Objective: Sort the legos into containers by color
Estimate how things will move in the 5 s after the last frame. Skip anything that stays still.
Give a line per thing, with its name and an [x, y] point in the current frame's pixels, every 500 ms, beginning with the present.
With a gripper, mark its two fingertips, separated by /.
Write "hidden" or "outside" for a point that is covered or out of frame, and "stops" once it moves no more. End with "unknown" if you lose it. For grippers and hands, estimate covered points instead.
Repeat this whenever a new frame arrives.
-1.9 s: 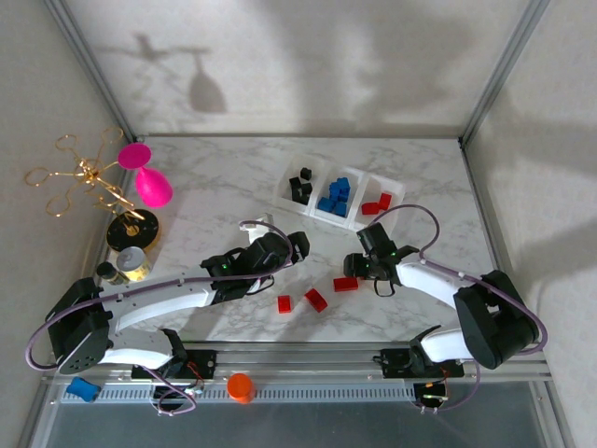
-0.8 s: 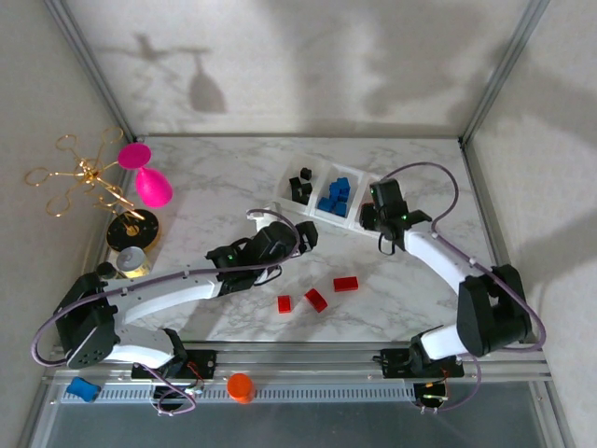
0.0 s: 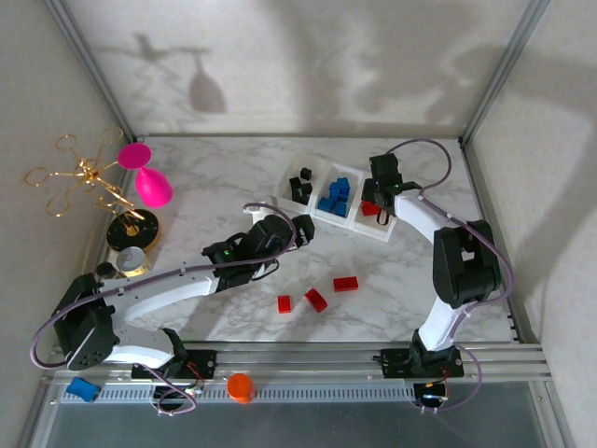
red lego brick: [345, 284] [345, 284] [345, 284] [345, 284] [346, 281] [347, 279] [348, 278] hidden [375, 218] hidden [373, 217]
robot's left gripper: [274, 228]/[305, 219] [266, 238]/[297, 228] [258, 247]/[287, 236] [251, 252]/[280, 241] [250, 252]/[279, 240] [250, 252]/[279, 240] [253, 249]/[282, 238] [266, 237]/[296, 227] [270, 234]/[301, 224] [265, 234]/[295, 224] [249, 248]/[278, 236]
robot's right gripper: [371, 191]/[387, 194] [360, 224]/[378, 227] [345, 276]/[367, 277] [344, 296]/[369, 297] [340, 279]/[368, 279] [343, 271]/[359, 270] [345, 266]/[354, 266] [369, 209]/[378, 210] [369, 196]/[386, 199] [357, 203]/[376, 206] [324, 261]/[346, 257]

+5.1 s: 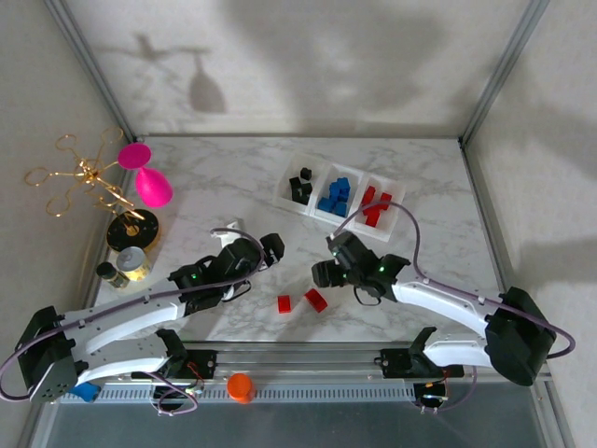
red lego brick: [315, 300] hidden hidden hidden hidden hidden [380, 219] hidden hidden hidden [380, 219]
robot's left gripper: [246, 251]/[275, 238] [237, 259]/[265, 246] [237, 259]/[265, 246] [241, 254]/[269, 241] [257, 238]/[287, 227] [264, 235]/[295, 225] [263, 234]/[293, 223] [247, 245]/[276, 233] [226, 259]/[255, 245] [218, 261]/[246, 246] [217, 261]/[245, 246]
robot's right gripper: [318, 272]/[340, 267] [307, 306]/[326, 296] [309, 301]/[319, 295] [317, 270]/[326, 268] [359, 206]/[369, 207] [369, 192]/[387, 196] [361, 187]/[383, 191] [317, 237]/[340, 234] [283, 299]/[306, 289] [274, 308]/[292, 299] [278, 306]/[286, 302]

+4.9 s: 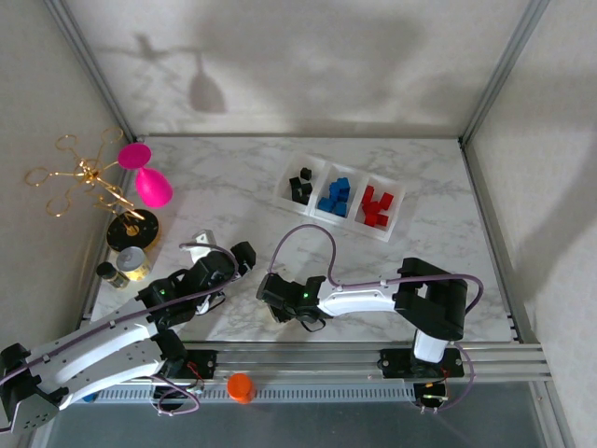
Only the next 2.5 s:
robot's left gripper: [217, 261]/[245, 246] [218, 260]/[247, 245] [237, 242]/[267, 229] [254, 233]/[284, 222] [213, 215]/[246, 201] [153, 235]/[185, 218]
robot's right gripper: [277, 307]/[287, 302] [286, 282]/[295, 279] [360, 210]/[370, 212] [375, 188]/[392, 192] [412, 178]/[443, 192] [432, 214]/[462, 229]

